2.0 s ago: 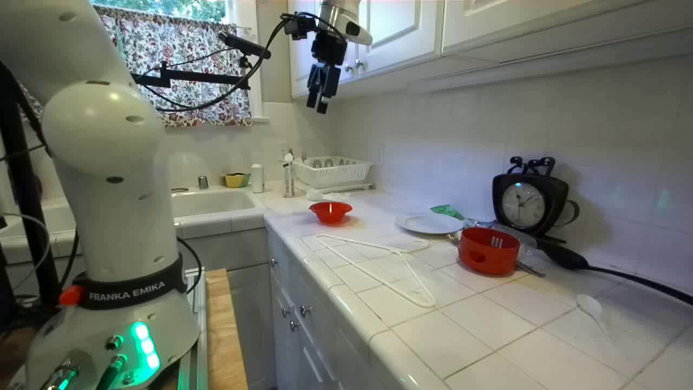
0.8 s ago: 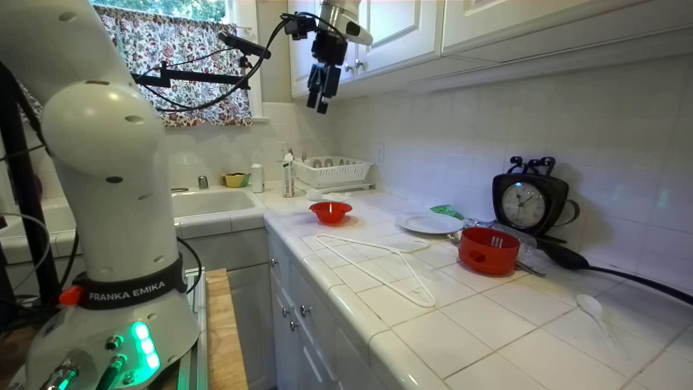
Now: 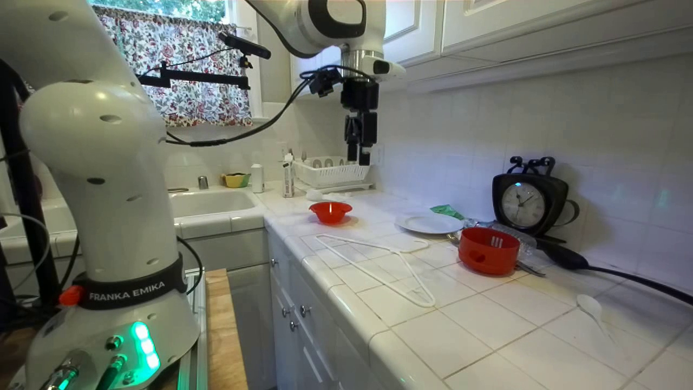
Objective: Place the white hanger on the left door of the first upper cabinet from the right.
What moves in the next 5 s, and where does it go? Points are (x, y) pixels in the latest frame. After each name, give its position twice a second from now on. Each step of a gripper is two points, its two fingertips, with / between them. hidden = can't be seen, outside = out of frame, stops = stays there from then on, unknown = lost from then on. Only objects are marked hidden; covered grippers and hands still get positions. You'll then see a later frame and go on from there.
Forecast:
gripper: (365, 165)/(354, 161) (370, 173)/(359, 169) (396, 199)/(385, 190) (418, 226)/(406, 213) (413, 240)/(400, 226) (414, 245)/(402, 230) (414, 246)/(401, 231) (414, 249)/(401, 234) (415, 255)/(405, 243) (412, 253)/(408, 249) (408, 254)/(403, 248)

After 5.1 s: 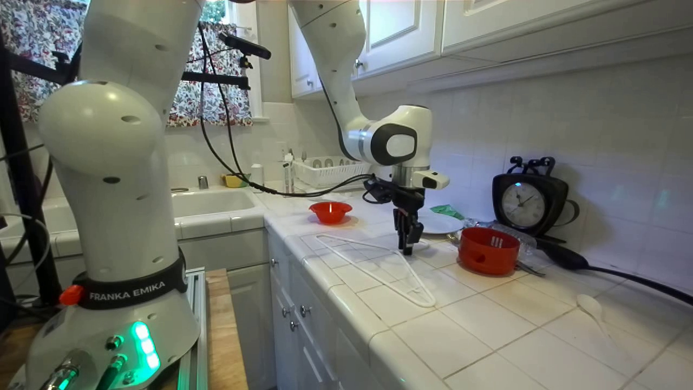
white plastic hanger: (377, 268) (384, 269) (381, 260) (392, 251) (408, 239) (458, 208) (482, 156) (510, 96) (554, 68) (578, 56) (593, 47)
gripper: (408, 254)/(403, 249) (407, 253)/(406, 251) (404, 241)/(403, 240) (403, 226)/(401, 224) (432, 210)/(431, 208) (478, 177)/(477, 174) (499, 121)/(498, 119) (526, 53)/(525, 51) outside (559, 1)/(556, 0) outside

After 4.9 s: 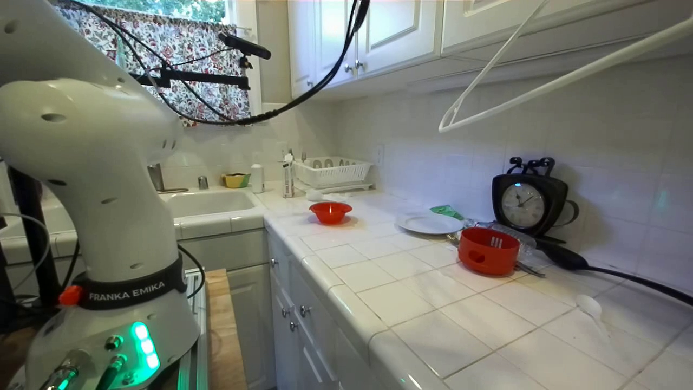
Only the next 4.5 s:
white plastic hanger: (590, 46) (599, 51) (608, 57) (615, 63) (615, 70) (612, 75) (614, 83) (612, 84) stops
gripper: outside outside outside (659, 1)/outside (656, 9)/(650, 7) (643, 14)/(638, 12) (652, 29)/(639, 26) (664, 32)/(622, 24) (654, 52)/(600, 48) (514, 21)/(482, 26)

